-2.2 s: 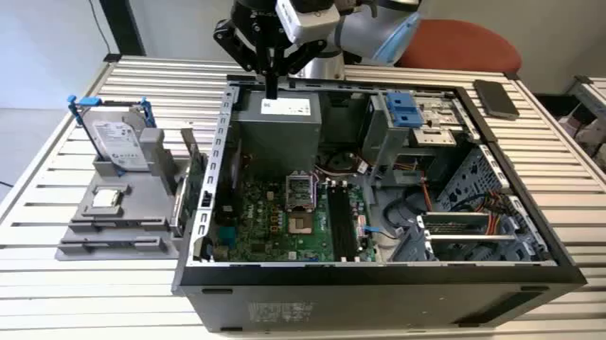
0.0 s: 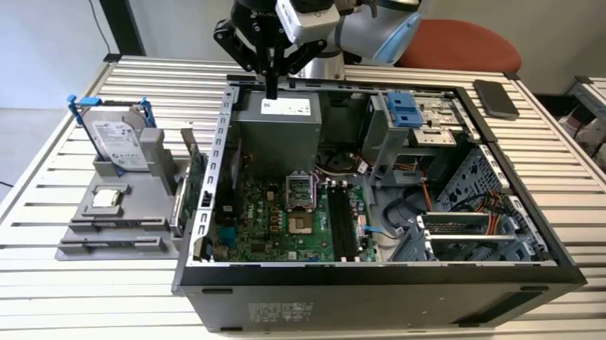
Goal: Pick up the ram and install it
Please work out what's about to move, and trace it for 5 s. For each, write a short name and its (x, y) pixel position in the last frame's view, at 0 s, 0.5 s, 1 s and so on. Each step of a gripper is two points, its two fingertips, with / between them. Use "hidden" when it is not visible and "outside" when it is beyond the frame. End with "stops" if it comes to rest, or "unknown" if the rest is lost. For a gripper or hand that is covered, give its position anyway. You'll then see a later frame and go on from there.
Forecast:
gripper: (272, 96)/(272, 96) (272, 96)/(272, 96) (268, 96)/(268, 96) (257, 96)/(257, 96) (247, 95)/(247, 95) (236, 95)/(236, 95) (225, 95)/(225, 95) (214, 95)/(214, 95) (204, 94)/(204, 94) (195, 94)/(195, 94) (185, 94)/(185, 94)

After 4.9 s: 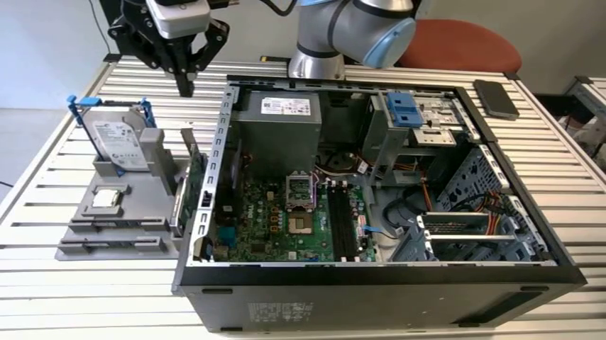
gripper: (187, 94)/(187, 94) (176, 94)/(176, 94) (165, 93)/(165, 93) (152, 93)/(152, 93) (140, 93)/(140, 93) (127, 92)/(127, 92) (115, 92)/(115, 92) (104, 92)/(104, 92) (95, 92)/(95, 92) stops

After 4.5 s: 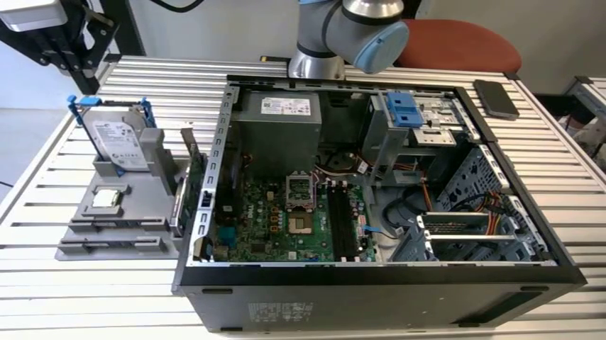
gripper: (92, 92)/(92, 92) (92, 92)/(92, 92) (92, 92)/(92, 92) (92, 91)/(92, 91) (92, 91)/(92, 91) (92, 91)/(92, 91) (92, 91)/(92, 91) (90, 93)/(90, 93) (87, 98)/(87, 98) (84, 103)/(84, 103) (81, 109)/(81, 109)

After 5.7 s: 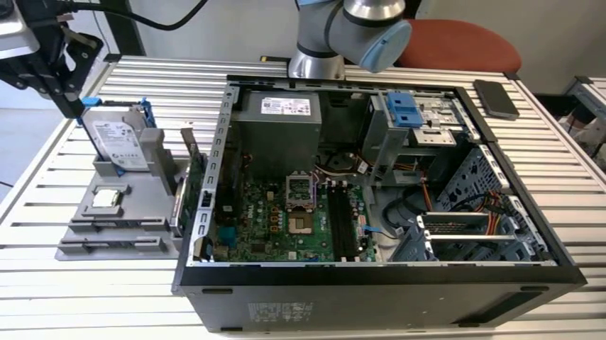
gripper: (76, 115)/(76, 115) (73, 120)/(73, 120) (69, 125)/(69, 125) (65, 129)/(65, 129) (62, 134)/(62, 134) (59, 138)/(59, 138) (57, 143)/(57, 143) stops

